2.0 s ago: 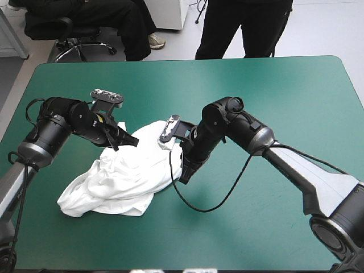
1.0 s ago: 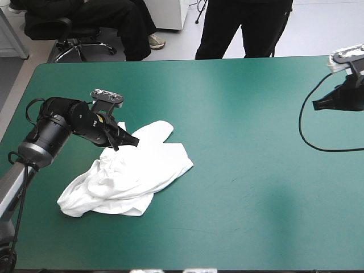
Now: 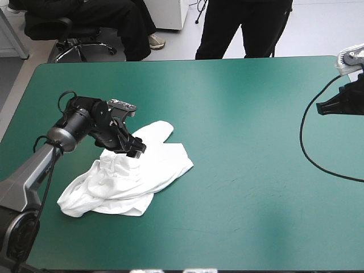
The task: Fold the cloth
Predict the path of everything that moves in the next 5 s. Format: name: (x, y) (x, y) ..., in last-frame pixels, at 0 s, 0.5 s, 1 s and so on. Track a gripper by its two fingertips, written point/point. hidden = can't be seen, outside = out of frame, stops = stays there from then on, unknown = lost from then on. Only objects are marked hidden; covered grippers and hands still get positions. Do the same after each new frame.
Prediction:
white t-shirt: (127, 173) (127, 173) (127, 173) (141, 171) (165, 168) (178, 167) (180, 168) stops
left gripper: (118, 152)/(138, 157) (126, 159)/(137, 162) (132, 163)/(136, 165) (150, 159)/(153, 160) (176, 156)/(179, 157) (193, 158)/(196, 160) (187, 149)/(197, 155) (128, 139)/(152, 145) (96, 170)/(116, 173) (109, 174)/(118, 177) (118, 176)/(121, 177)
right gripper: (339, 92)/(340, 89) (341, 92)/(342, 89) (342, 92)/(343, 89) (341, 92)/(342, 89) (340, 92)/(341, 89) (340, 92)/(341, 89) (340, 92)/(341, 89) (339, 92)/(340, 89) (338, 93)/(339, 90) (334, 98)/(335, 93) (307, 121)/(303, 106)

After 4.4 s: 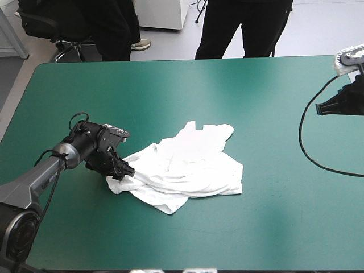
white t-shirt: (180, 167) (181, 168) (181, 168) (181, 168) (181, 167) (179, 166) (178, 159) (174, 122) (178, 105) (184, 133) (179, 174)
left gripper: (107, 174)/(118, 177) (117, 176)/(120, 177) (118, 176)/(121, 177) (118, 176)/(121, 177) (117, 169)/(120, 170) (117, 160)/(120, 161) (112, 144)/(115, 145) (80, 88)/(83, 89) (42, 58)/(45, 60) (15, 75)/(19, 78) (64, 94)/(67, 97)
right gripper: (338, 94)/(339, 91) (315, 116)/(312, 101) (263, 155)/(253, 137) (249, 170)/(240, 155) (243, 167)/(237, 157) (239, 161)/(236, 154) (240, 144)/(239, 141) (265, 75)/(264, 72) (298, 32)/(298, 27) (322, 47)/(324, 43) (274, 100)/(275, 96)

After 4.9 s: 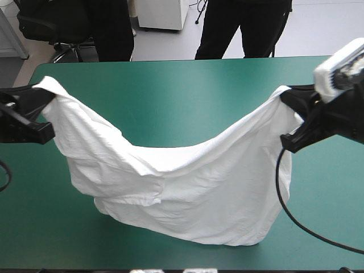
white t-shirt: (177, 173) (184, 175) stops
left gripper: (51, 92)/(55, 95) (112, 102)/(115, 103) (123, 110)/(126, 112) (127, 115)/(134, 117) (103, 116)/(126, 118) (84, 152)/(109, 152) (95, 193)/(116, 195) (109, 193)/(117, 195) (115, 193)/(117, 195) stops
right gripper: (280, 98)/(282, 94) (248, 110)/(246, 107) (245, 113)/(243, 110) (247, 112)/(243, 107) (266, 99)/(256, 83) (275, 100)/(266, 81) (279, 101)/(268, 82) (281, 107)/(270, 87) (274, 145)/(262, 126) (263, 205)/(251, 186) (255, 251)/(244, 236)

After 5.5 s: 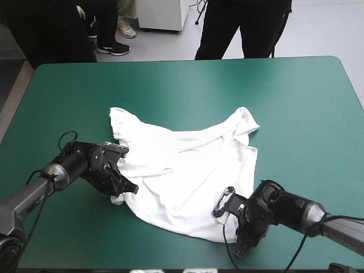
white t-shirt: (184, 176) (181, 163) (181, 132) (182, 102) (162, 101) (153, 145) (159, 181) (172, 184) (183, 173) (187, 170) (187, 170)
left gripper: (115, 193)/(118, 195) (104, 166)/(107, 168) (87, 100)/(90, 103) (64, 49)/(67, 53) (24, 36)/(28, 40) (3, 59)/(6, 64) (52, 83)/(55, 87) (110, 88)/(113, 90) (132, 87)/(135, 88) (141, 94)/(143, 95) (138, 102)/(149, 104)
right gripper: (243, 238)/(241, 235) (244, 207)/(243, 204) (268, 119)/(267, 116) (295, 49)/(296, 45) (302, 47)/(304, 43) (292, 73)/(295, 67) (264, 113)/(266, 109) (254, 123)/(254, 120) (262, 114)/(261, 111) (262, 116)/(261, 114) (260, 112)/(254, 104)

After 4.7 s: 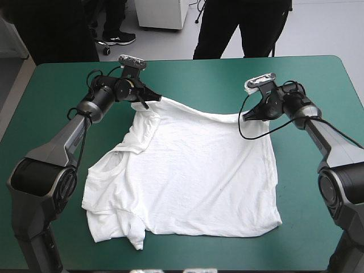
white t-shirt: (187, 170) (187, 169) (187, 169) (187, 169) (187, 169) (187, 169) (187, 169) (181, 168) (160, 161) (128, 159) (113, 159)
left gripper: (142, 99)/(145, 100) (133, 104)/(150, 106) (92, 108)/(116, 107) (78, 158)/(103, 157) (78, 170)/(101, 170) (80, 176)/(102, 177) (86, 177)/(102, 178) (89, 169)/(92, 170) (59, 140)/(62, 141) (29, 132)/(32, 133) (16, 124)/(19, 125)
right gripper: (260, 118)/(258, 116) (262, 108)/(254, 95) (294, 101)/(286, 84) (302, 103)/(293, 85) (302, 104)/(294, 85) (302, 105)/(293, 86) (302, 105)/(293, 86) (301, 105)/(292, 86) (298, 105)/(289, 86) (295, 105)/(286, 86) (291, 105)/(282, 86)

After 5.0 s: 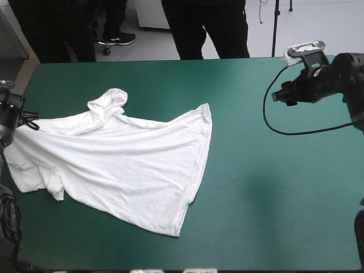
left gripper: (16, 124)/(19, 125) (18, 122)/(40, 119) (88, 133)/(111, 133) (137, 194)/(148, 209) (162, 221)/(166, 240) (171, 224)/(173, 235) (178, 224)/(179, 227) (182, 225)/(183, 228) stops
right gripper: (291, 105)/(282, 86) (291, 105)/(282, 86) (291, 105)/(282, 86) (293, 105)/(284, 86) (294, 105)/(284, 86) (279, 107)/(269, 89) (252, 109)/(241, 94) (219, 110)/(209, 98) (209, 116)/(202, 106) (206, 117)/(202, 111) (205, 114)/(203, 112)

